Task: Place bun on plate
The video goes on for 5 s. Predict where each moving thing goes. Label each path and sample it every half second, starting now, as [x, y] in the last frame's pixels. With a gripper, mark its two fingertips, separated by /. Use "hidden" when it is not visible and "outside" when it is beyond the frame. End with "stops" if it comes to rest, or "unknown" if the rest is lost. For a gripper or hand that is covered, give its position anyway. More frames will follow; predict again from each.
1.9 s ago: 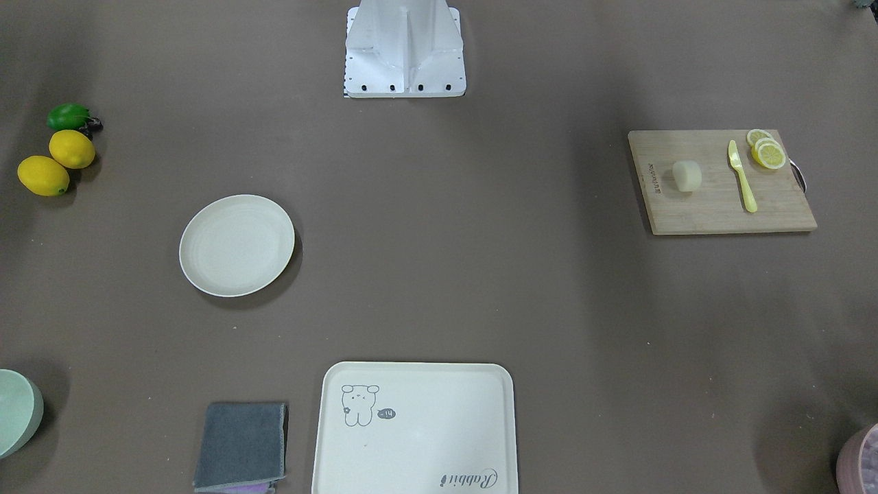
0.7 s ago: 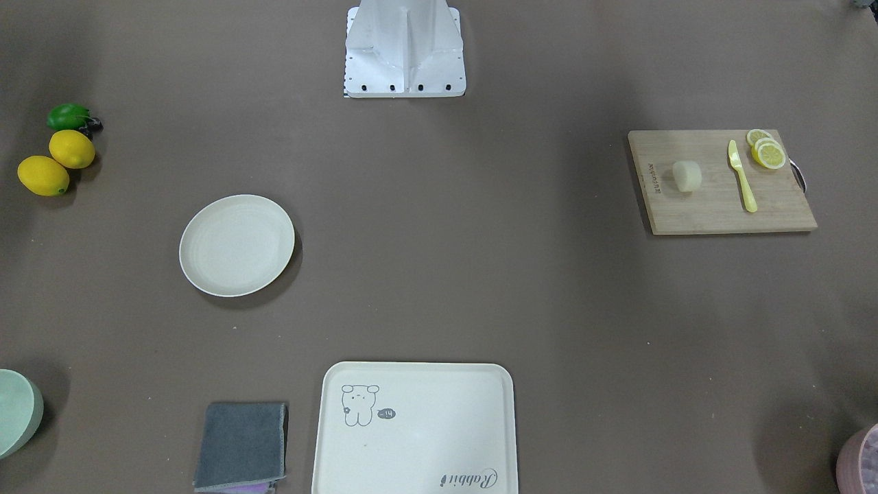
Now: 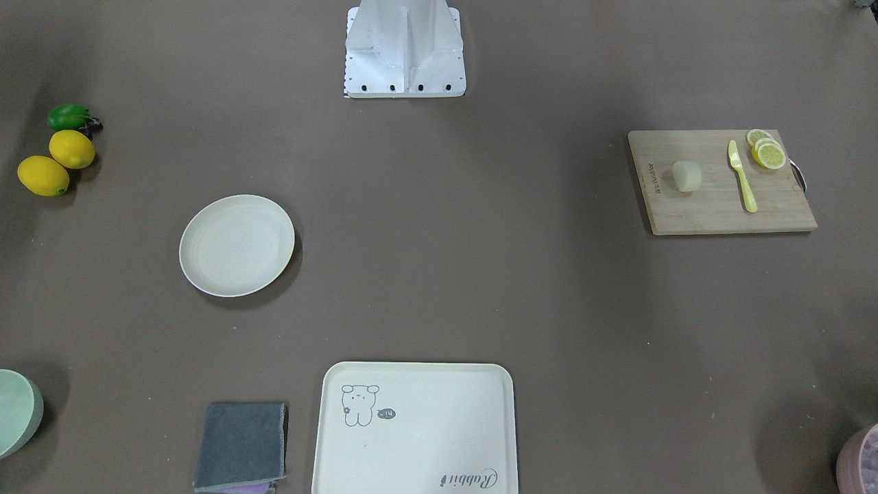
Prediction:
round white plate: [237, 246] [237, 246] [237, 246] [237, 246] [237, 246] [237, 246] [239, 243] [240, 241] [260, 237] [315, 232] [370, 227]
robot's right gripper: outside outside [21, 190]/outside [147, 215]/[101, 212] [196, 226]/[160, 223] [200, 229]/[168, 225] [205, 231]/[179, 227] [209, 230]/[187, 228] [207, 228]/[202, 228] [243, 225]/[241, 225] [339, 208]/[337, 207]

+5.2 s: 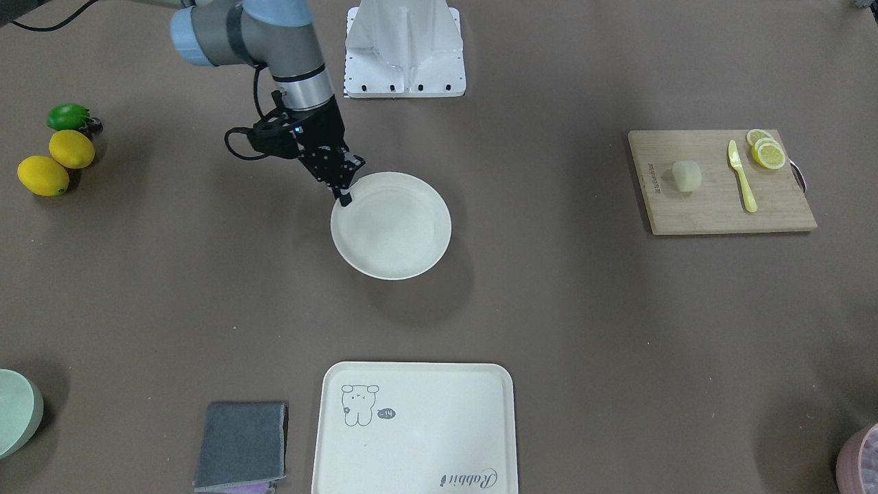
round white plate: [391, 225] [409, 228] [427, 231] [446, 233] stops
small pale bun: [686, 176] [686, 176] [686, 176] [686, 176] [686, 176] [686, 176] [686, 176] [686, 176] [673, 178] [635, 183] [598, 189]
robot's left gripper: outside outside outside outside/[867, 146] [809, 178]/[765, 159] [754, 182]/[711, 169] [721, 178]/[679, 169] [708, 182]/[673, 176] [693, 183]/[682, 181] [665, 177]/[661, 176] [575, 199]/[572, 198]
robot's right gripper: [370, 199]/[368, 198] [402, 204]/[400, 203] [404, 210]/[397, 208] [376, 212]/[334, 201] [255, 221]/[204, 210] [108, 214]/[48, 212] [21, 200]/outside [16, 199]/outside [16, 199]/outside [14, 198]/outside [9, 195]/outside

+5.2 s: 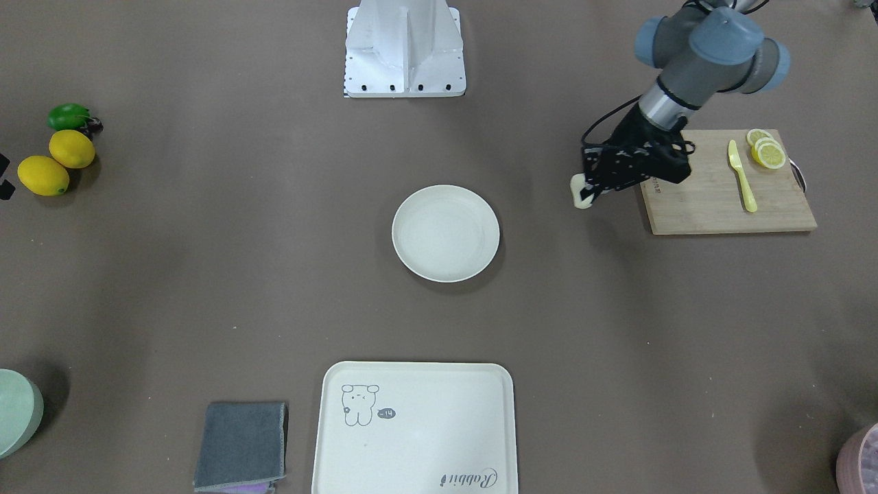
small pale bun: [583, 191] [527, 210] [472, 229] [431, 243] stops
robot's left gripper: [523, 204]/[520, 203] [451, 222]/[447, 221] [456, 231]/[433, 227] [481, 226]/[435, 218] [627, 217]/[569, 208] [866, 213]/[800, 200] outside outside outside outside outside
robot's right gripper: [6, 193]/outside outside outside outside outside outside outside outside stops

